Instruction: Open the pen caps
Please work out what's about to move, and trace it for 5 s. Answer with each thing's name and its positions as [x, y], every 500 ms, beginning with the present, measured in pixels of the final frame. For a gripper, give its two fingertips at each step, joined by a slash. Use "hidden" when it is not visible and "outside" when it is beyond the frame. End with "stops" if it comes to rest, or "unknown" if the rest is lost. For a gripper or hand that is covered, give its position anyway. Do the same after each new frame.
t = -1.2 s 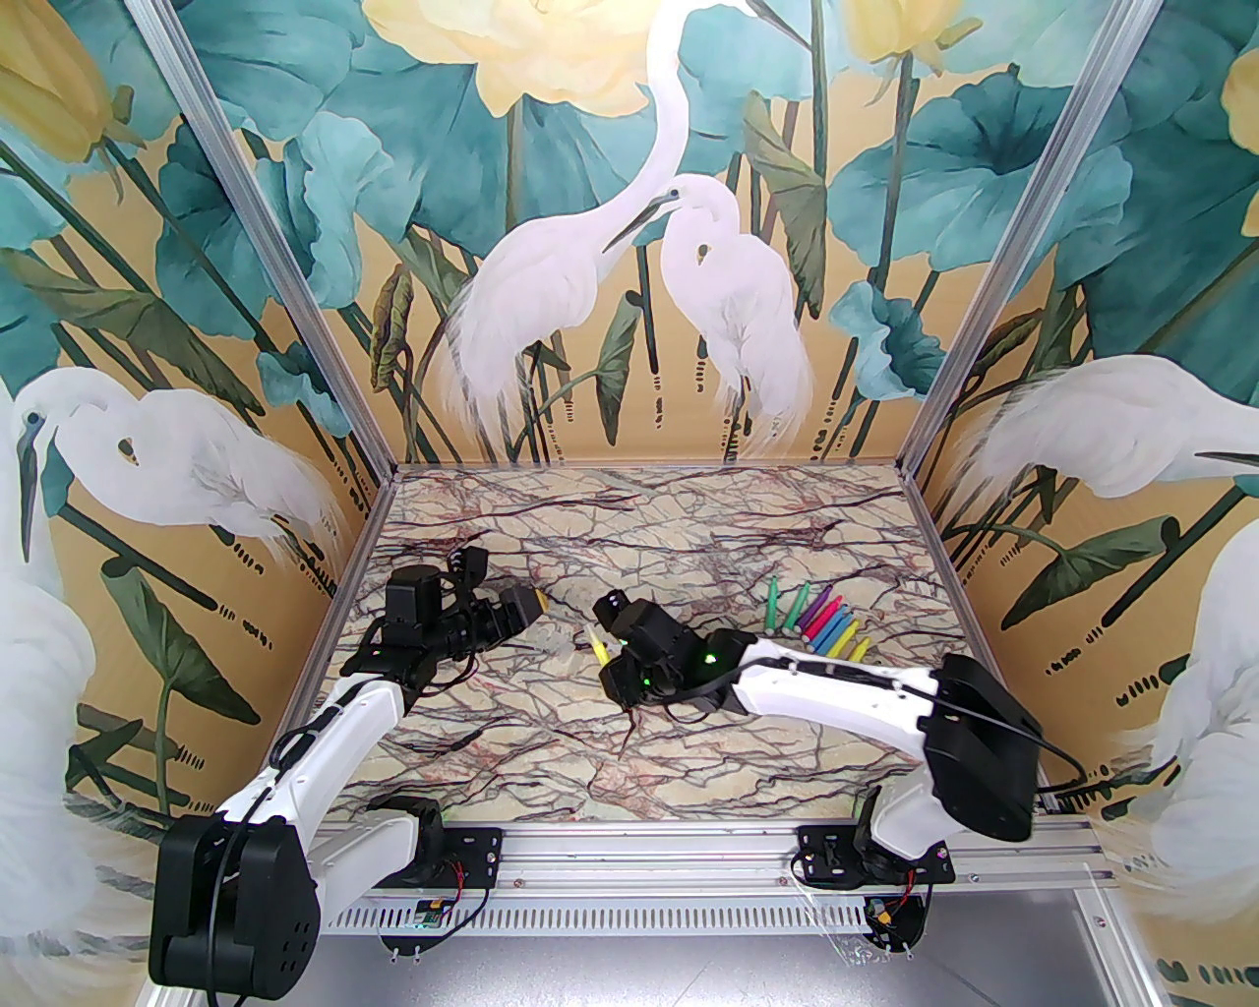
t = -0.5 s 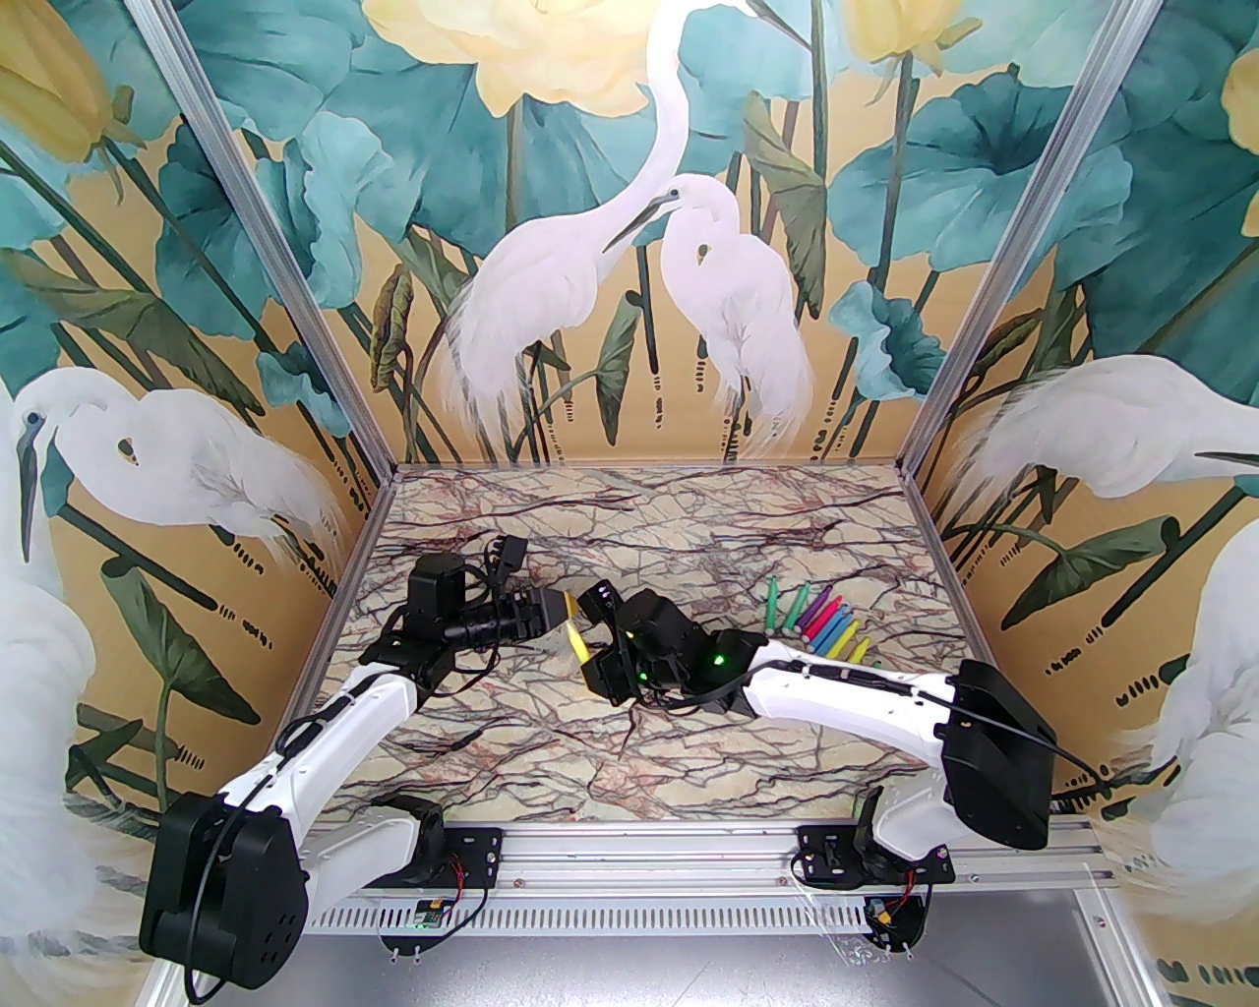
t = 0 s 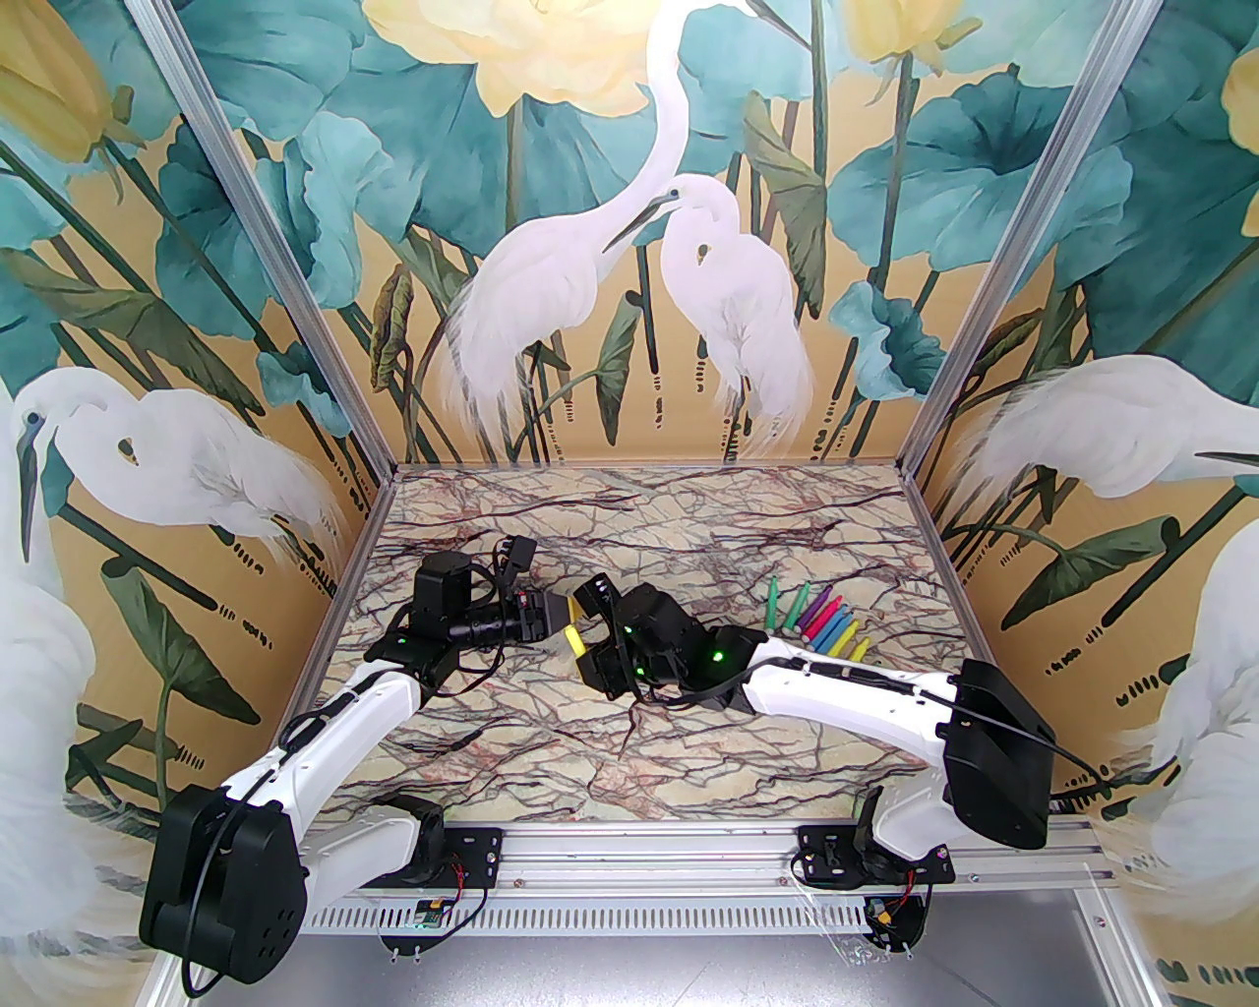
yellow highlighter pen: [584, 659] [584, 653] [586, 653] [626, 678] hidden hidden hidden hidden hidden [871, 696] [871, 696]
clear pen cap: [567, 622] [569, 616] [570, 616] [580, 585] hidden hidden hidden hidden hidden hidden hidden
left gripper: [578, 616]/[576, 606] [580, 612]/[578, 604] [582, 612]/[580, 604] [590, 586]/[588, 578] [595, 604]/[596, 597] [598, 633]/[604, 627] [588, 655]/[596, 651] [578, 663]/[586, 661] [578, 664]/[586, 662] [576, 664]/[588, 664] [570, 651]/[595, 654]
right gripper: [580, 665]/[590, 657] [578, 661]/[590, 653] [580, 659]/[592, 651] [622, 686]/[632, 676] [696, 672]/[707, 666] [777, 647]/[789, 645] [838, 665]/[848, 669] [862, 684]/[871, 690] [865, 689]/[875, 696] [866, 690]/[879, 700] [853, 663]/[884, 684]

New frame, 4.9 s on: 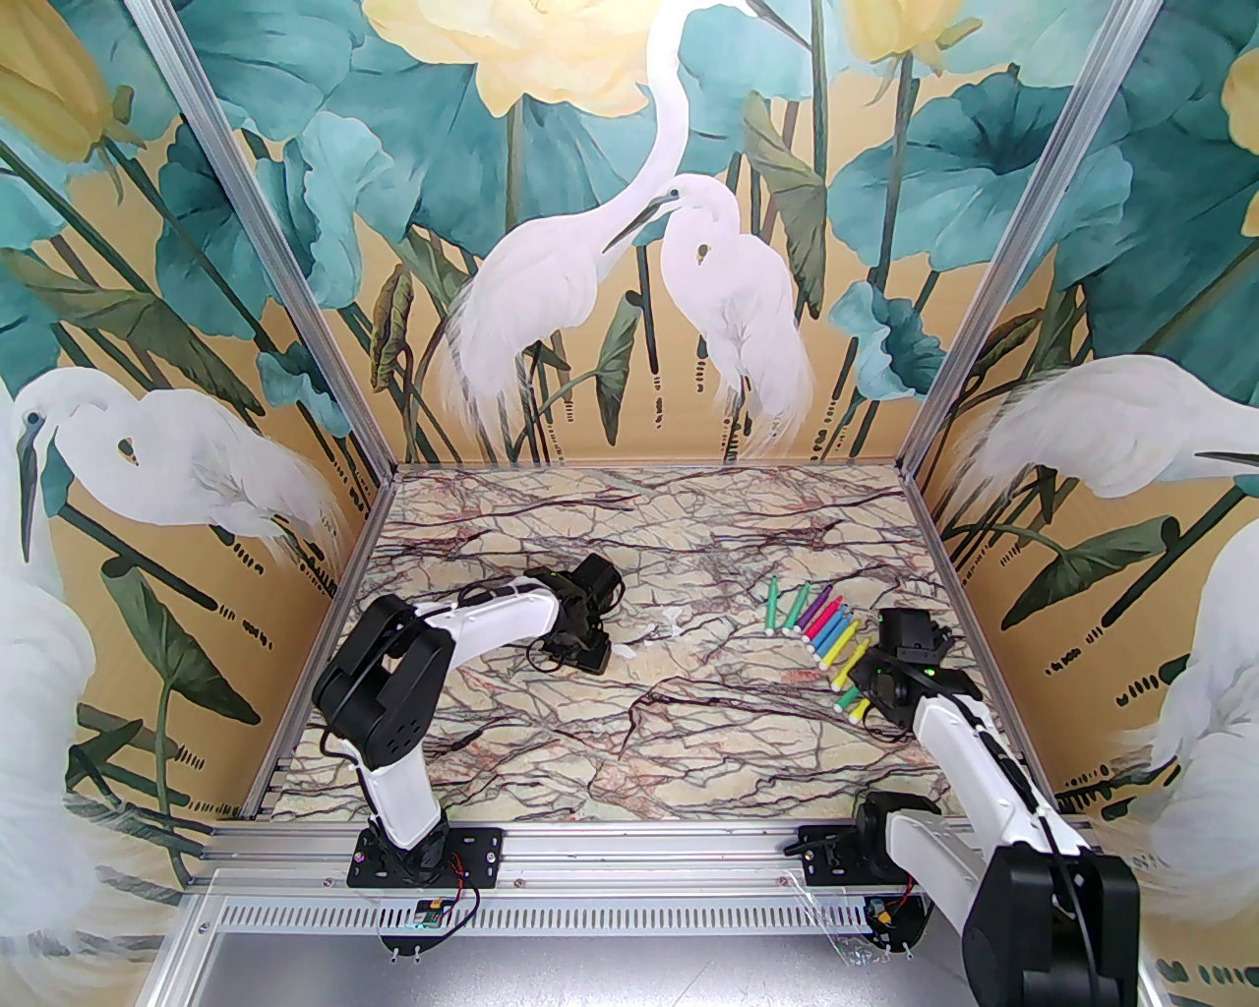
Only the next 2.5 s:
left gripper: [569, 661]/[596, 669] [576, 610]/[590, 594] [492, 606]/[478, 588] [486, 585]/[417, 591] [486, 568]/[407, 580] [486, 568]/[407, 580]
right gripper: [860, 679]/[887, 700] [826, 600]/[871, 620] [812, 578]/[879, 590] [811, 578]/[888, 585] stops

